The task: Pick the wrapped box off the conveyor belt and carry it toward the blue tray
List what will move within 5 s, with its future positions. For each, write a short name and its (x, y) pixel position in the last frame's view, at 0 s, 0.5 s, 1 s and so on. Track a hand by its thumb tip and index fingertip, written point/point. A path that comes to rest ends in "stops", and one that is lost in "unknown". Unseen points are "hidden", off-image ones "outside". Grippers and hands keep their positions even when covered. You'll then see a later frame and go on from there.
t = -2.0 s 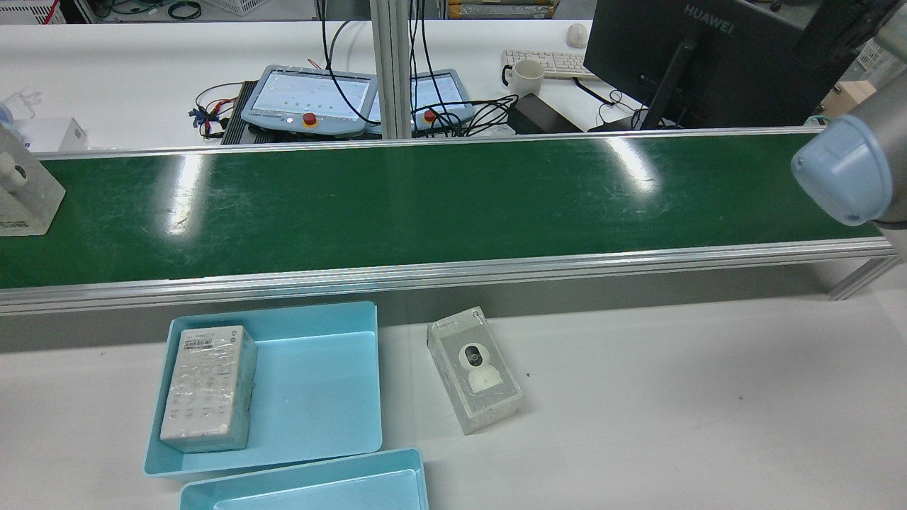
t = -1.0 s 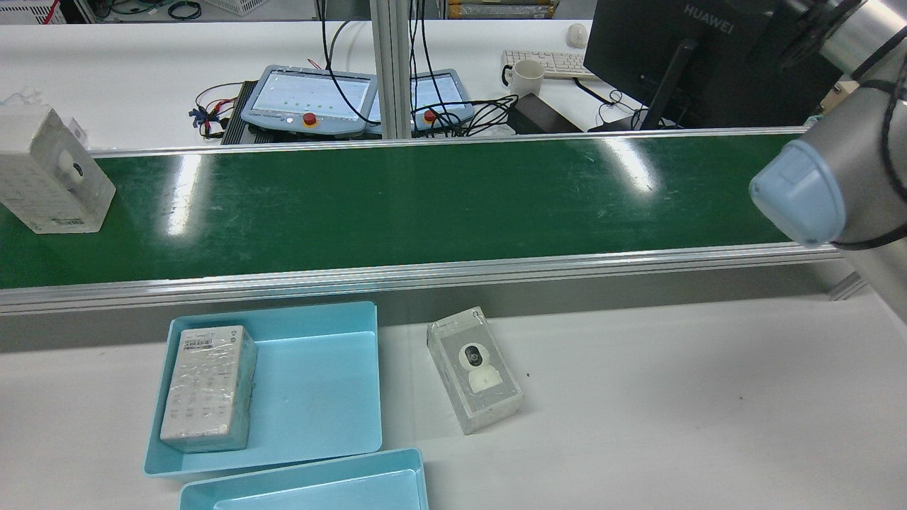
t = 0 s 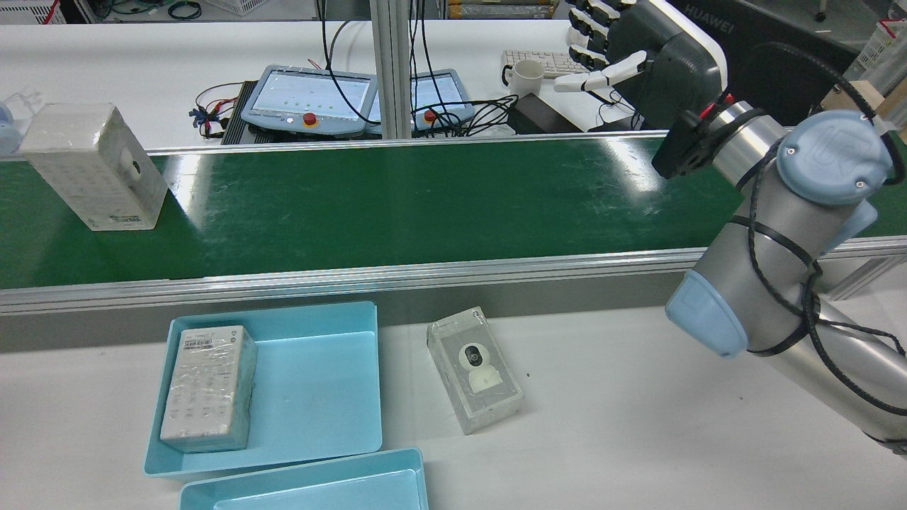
white plastic-wrapped box: (95, 166) (124, 164) (155, 163) (183, 161) (211, 160) (239, 160) (266, 159) (294, 158) (322, 157) (350, 156) (378, 154)
five-fingered robot hand: (556, 84)/(567, 0) (544, 124)/(542, 14) (540, 101)/(538, 8) (537, 88)/(535, 10) (544, 86)/(540, 10) (551, 84)/(544, 11) (557, 82)/(549, 11) (557, 85)/(551, 7) (557, 93)/(561, 0) (549, 111)/(563, 5) (539, 127)/(546, 38)

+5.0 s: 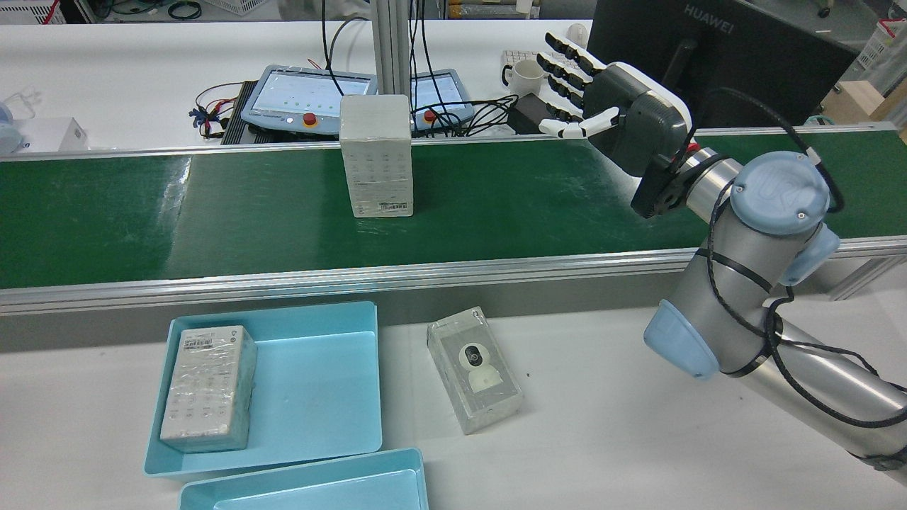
white plastic-wrapped box: (377, 154) (405, 154) (431, 153) (454, 151) (446, 147) (439, 144) (416, 150) (252, 244) (225, 296) (324, 380) (315, 396)
five-fingered robot hand: (540, 126)/(547, 37) (517, 156)/(516, 67) (504, 158)/(502, 76) (490, 156)/(488, 83) (475, 164)/(471, 81) (461, 171)/(453, 80) (433, 188)/(421, 88) (283, 285)/(256, 182) (225, 325)/(193, 196) (235, 338)/(225, 154) (390, 161)/(340, 66)

